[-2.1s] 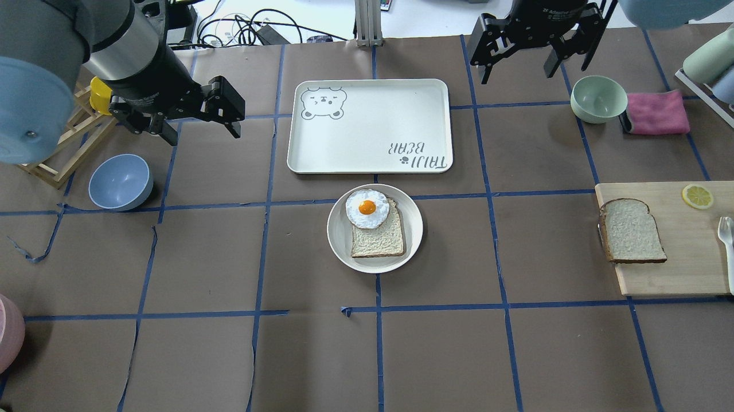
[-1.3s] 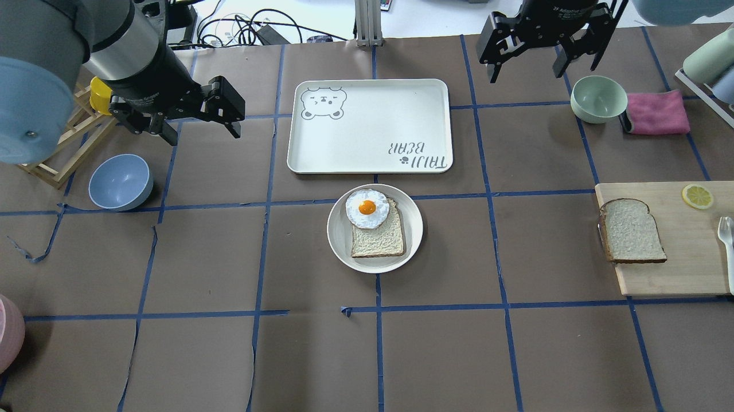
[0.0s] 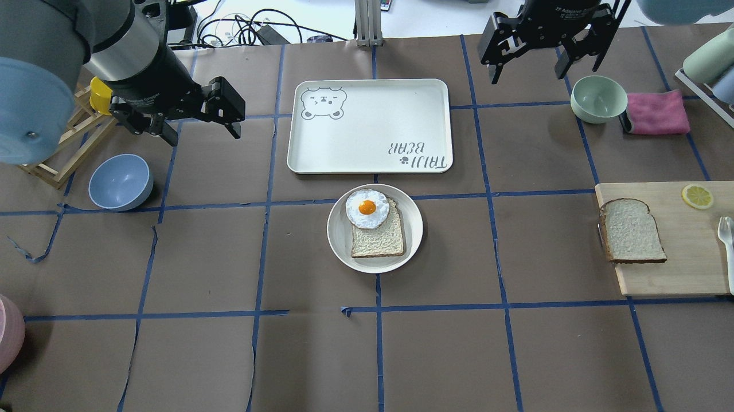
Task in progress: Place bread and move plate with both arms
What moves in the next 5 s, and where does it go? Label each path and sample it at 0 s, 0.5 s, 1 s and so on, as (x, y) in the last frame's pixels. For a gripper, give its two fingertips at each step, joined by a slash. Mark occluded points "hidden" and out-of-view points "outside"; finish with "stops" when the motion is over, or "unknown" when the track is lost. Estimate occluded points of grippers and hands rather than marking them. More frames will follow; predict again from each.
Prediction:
robot's right gripper: (495, 79)/(556, 74) (496, 79)/(557, 75) (497, 80)/(558, 75) (546, 122)/(609, 113) (582, 185)/(638, 183) (576, 230)/(626, 229) (589, 244)/(635, 241) (599, 251)/(631, 250) (608, 253)/(625, 252) (614, 251)/(619, 251) (619, 238)/(624, 238)

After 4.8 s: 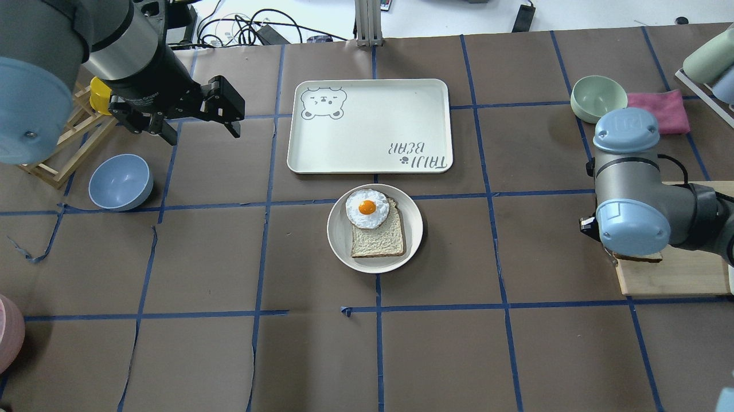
bread slice with dark crust: (631, 229) hidden hidden hidden (378, 203) (376, 204) (377, 209) stops
robot's right gripper: (616, 247)/(620, 247) (615, 221)/(619, 221) (539, 180)/(543, 180) (424, 194)/(428, 194) (372, 209)/(375, 210) (368, 215)/(371, 216) (373, 225)/(376, 226) (368, 232)/(371, 233) (361, 231)/(370, 234) (351, 219)/(377, 229) (360, 177)/(401, 193)

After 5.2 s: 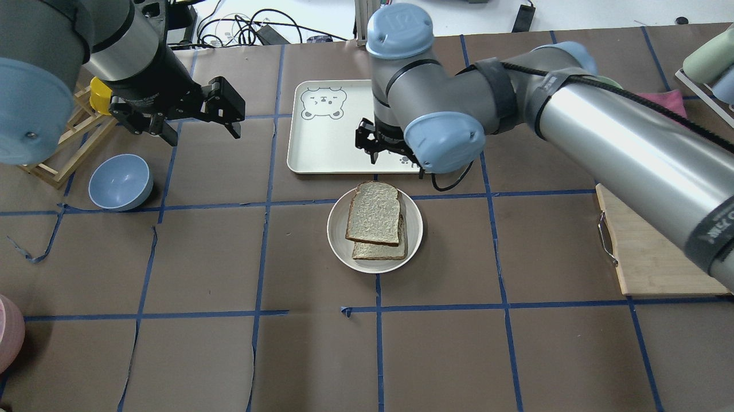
bread slice with dark crust: (375, 213) (375, 213) (375, 213) (375, 213) (375, 213) (374, 213) (371, 212) (368, 199) (361, 153) (359, 117) (361, 109)
round white plate: (375, 228) (375, 228) (375, 228) (375, 228) (375, 228) (374, 228) (371, 227) (368, 214) (362, 169) (358, 132) (361, 123)
pale bread slice: (378, 231) (378, 231) (378, 231) (378, 231) (378, 231) (377, 231) (374, 231) (371, 218) (367, 174) (365, 138) (366, 127)
robot's left gripper: (178, 141)/(236, 133) (184, 148)/(241, 141) (225, 199)/(274, 190) (271, 230)/(313, 219) (297, 237)/(333, 226) (312, 238)/(335, 232) (327, 236)/(329, 235) (324, 223)/(326, 223) (318, 183)/(320, 183) (315, 141)/(317, 140) (319, 131)/(320, 130)
robot's right gripper: (380, 158)/(423, 172) (456, 117)/(511, 116) (489, 117)/(551, 107) (496, 113)/(558, 105) (508, 110)/(570, 103) (507, 111)/(569, 104) (503, 112)/(564, 107) stops

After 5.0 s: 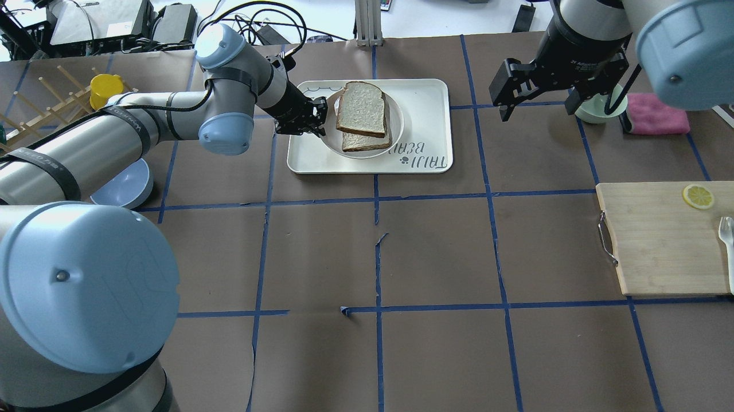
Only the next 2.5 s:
robot's left gripper: (319, 132)/(321, 131) (320, 136)/(324, 134) (306, 133)/(329, 120) (279, 135)/(320, 115) (240, 154)/(291, 135) (192, 159)/(251, 153)

